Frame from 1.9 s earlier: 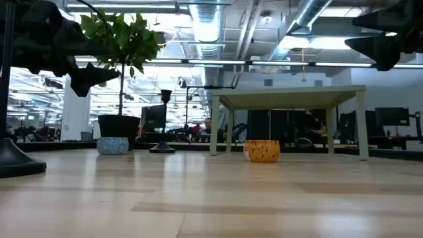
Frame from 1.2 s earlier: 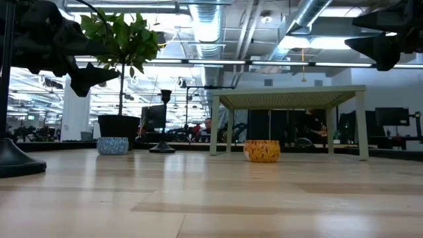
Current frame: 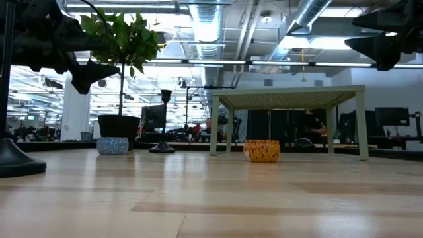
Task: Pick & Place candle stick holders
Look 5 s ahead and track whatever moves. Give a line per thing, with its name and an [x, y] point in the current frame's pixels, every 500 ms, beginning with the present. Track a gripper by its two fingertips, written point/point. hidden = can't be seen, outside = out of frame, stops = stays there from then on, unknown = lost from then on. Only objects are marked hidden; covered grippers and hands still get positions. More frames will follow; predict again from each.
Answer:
left gripper: [111, 46]/[121, 69] [114, 36]/[122, 64] [107, 14]/[117, 38] [112, 3]/[122, 23] [124, 0]/[133, 15] outside outside outside outside outside outside
right gripper: [352, 22]/[344, 42] [352, 22]/[344, 42] [353, 14]/[344, 42] [354, 7]/[345, 27] [357, 0]/[346, 3] outside outside outside outside outside outside

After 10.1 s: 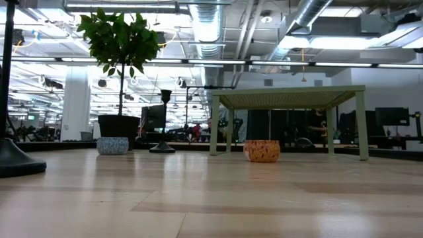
tall black candlestick holder: hidden hidden hidden [273, 27] [255, 36] [261, 52] [260, 56] [257, 56] stops
right gripper: outside outside outside outside outside [269, 20]/[276, 22] [272, 14]/[278, 18] [276, 5]/[282, 14] [279, 0]/[284, 11] outside outside

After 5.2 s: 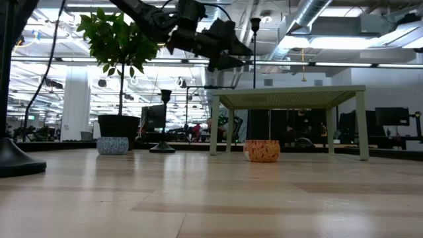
tall black candlestick holder: [254, 56] [254, 56] [254, 56] [252, 57] [241, 60] stops
left gripper: [254, 54]/[245, 63] [255, 58]/[249, 65] [257, 62]/[252, 66] [256, 65]/[252, 68] [244, 67]/[240, 69] [242, 69]/[239, 71] [245, 72]/[241, 73] [245, 73]/[241, 74] [244, 68]/[236, 71] [241, 59]/[229, 64] outside

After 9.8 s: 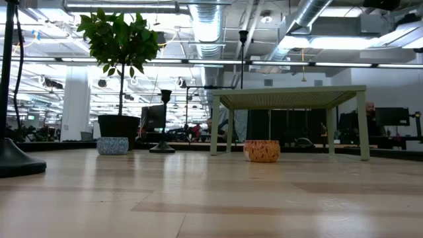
tall black candlestick holder: [11, 93] [11, 93] [12, 93] [26, 89] [120, 67] [218, 48] [233, 48] [248, 49] [254, 48] stops
left gripper: outside outside outside outside outside outside outside [235, 22]/[231, 24] [236, 19]/[232, 24] [237, 13]/[233, 22] [238, 7]/[234, 21]

